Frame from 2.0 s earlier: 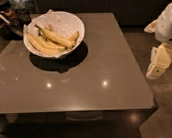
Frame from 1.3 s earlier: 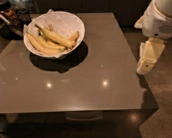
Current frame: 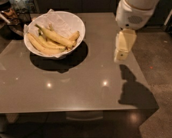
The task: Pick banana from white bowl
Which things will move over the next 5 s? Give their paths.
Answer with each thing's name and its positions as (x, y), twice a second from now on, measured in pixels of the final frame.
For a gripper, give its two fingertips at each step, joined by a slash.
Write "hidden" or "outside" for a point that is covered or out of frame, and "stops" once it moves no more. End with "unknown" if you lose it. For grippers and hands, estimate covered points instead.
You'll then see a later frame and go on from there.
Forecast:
robot gripper: (118, 62)/(117, 19) (107, 55)/(108, 15) (96, 48)/(99, 11) (88, 42)/(93, 8) (85, 40)/(91, 6) (74, 39)/(85, 8) (64, 39)/(79, 11) (61, 39)/(73, 14) (59, 39)/(68, 17) (57, 40)/(65, 19) (57, 40)/(64, 23)

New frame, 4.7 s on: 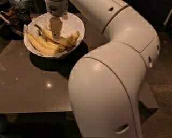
yellow banana with green stem: (55, 37) (55, 37) (55, 37) (55, 37) (55, 37) (55, 38) (54, 39) (53, 39) (52, 38) (51, 37) (50, 38)
robot gripper: (56, 40)/(65, 20) (57, 40)/(64, 25) (57, 41)/(63, 28) (56, 43)/(62, 30) (56, 45)/(61, 34) (55, 45)/(60, 37) (55, 44)/(59, 37) (54, 44)/(58, 37) (53, 43)/(58, 36) (52, 42)/(57, 35) (52, 43)/(56, 36)

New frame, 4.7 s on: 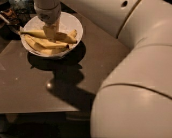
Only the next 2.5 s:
yellow banana with green stem: (50, 36) (49, 38) (48, 41) (49, 45) (49, 49) (49, 55)
robot gripper: (52, 41)/(56, 34) (51, 44)/(56, 37) (50, 46)/(55, 39) (52, 51)/(57, 43) (53, 56)/(58, 47) (52, 62)/(58, 52)

